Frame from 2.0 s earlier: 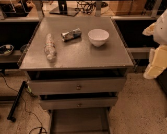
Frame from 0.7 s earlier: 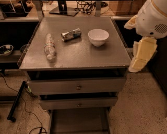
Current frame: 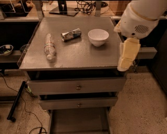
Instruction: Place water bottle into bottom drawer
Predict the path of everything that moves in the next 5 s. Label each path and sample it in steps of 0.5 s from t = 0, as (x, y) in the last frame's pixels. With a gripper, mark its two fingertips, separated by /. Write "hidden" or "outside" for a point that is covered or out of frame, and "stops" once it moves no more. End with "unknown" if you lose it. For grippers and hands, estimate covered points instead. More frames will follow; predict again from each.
robot gripper with yellow fingers: (122, 69)/(115, 30) (123, 70)/(118, 31) (123, 69)/(119, 30) (118, 67)/(111, 26) (114, 65)/(105, 25) (110, 63)/(99, 24) (101, 58)/(89, 22) (95, 56)/(84, 22) (92, 54)/(80, 22) (88, 51)/(75, 20) (78, 43)/(63, 13)

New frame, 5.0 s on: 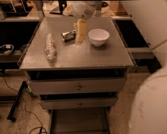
robot gripper with yellow fingers: (78, 43)/(63, 13) (71, 41)/(56, 10) (67, 40)/(52, 9) (63, 40)/(49, 8) (60, 40)/(46, 9) (57, 40)/(43, 10) (56, 41)/(41, 11) (56, 41)/(40, 11) (56, 42)/(38, 12) (55, 42)/(37, 13) (55, 44)/(37, 16)

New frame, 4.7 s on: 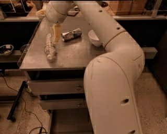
clear plastic water bottle: (50, 46) (50, 46) (49, 46) (47, 47) (46, 47) (46, 47) (46, 46) (44, 46) (43, 44) (44, 44) (45, 43)
robot gripper with yellow fingers: (55, 43)/(37, 14) (55, 45)/(37, 16) (54, 48)/(35, 20) (53, 51)/(32, 24) (51, 53)/(31, 26) (52, 54)/(32, 29) (50, 55)/(33, 34) (47, 54)/(34, 38) (44, 51)/(36, 41) (44, 51)/(37, 41) (45, 50)/(39, 40)

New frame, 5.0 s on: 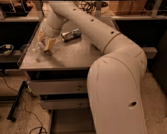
clear plastic water bottle: (45, 43) (48, 39) (52, 35) (60, 30) (68, 26) (79, 28) (91, 35) (98, 41) (102, 44) (107, 53) (111, 66)
robot gripper with yellow fingers: (45, 50)/(39, 40) (48, 46)/(42, 35) (52, 42)/(45, 30) (59, 38)/(52, 26) (65, 34)/(59, 21) (76, 35)/(70, 22) (86, 43)/(81, 29) (93, 49)/(88, 35) (96, 54)/(91, 38) (100, 64)/(95, 46) (104, 81)/(99, 59)

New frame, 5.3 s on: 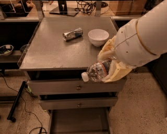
clear plastic water bottle: (110, 66) (100, 79) (91, 92) (86, 99) (85, 100) (82, 107) (78, 115) (75, 114) (72, 113) (67, 116) (71, 111)
robot gripper with yellow fingers: (103, 81)/(98, 59) (94, 92)/(90, 71) (86, 105)/(82, 84) (81, 111)/(78, 90) (80, 113)/(76, 92) (78, 119)/(73, 99) (75, 127)/(70, 107) (72, 125)/(68, 106) (69, 124)/(65, 105) (64, 126)/(61, 108) (68, 121)/(65, 104)

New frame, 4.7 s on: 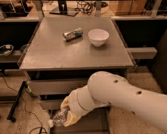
clear plastic water bottle: (67, 115) (73, 109) (74, 109) (73, 113) (72, 116) (71, 120) (70, 125) (70, 129) (73, 127) (77, 125) (80, 125)
robot gripper with yellow fingers: (64, 125)/(61, 108) (70, 118)/(67, 101) (71, 118)/(69, 102) (70, 122)/(69, 106) (69, 125)/(68, 109) (69, 128)/(67, 113) (68, 132)/(67, 118) (68, 133)/(67, 121) (70, 132)/(69, 120) (71, 131)/(72, 119) (73, 131)/(75, 119)

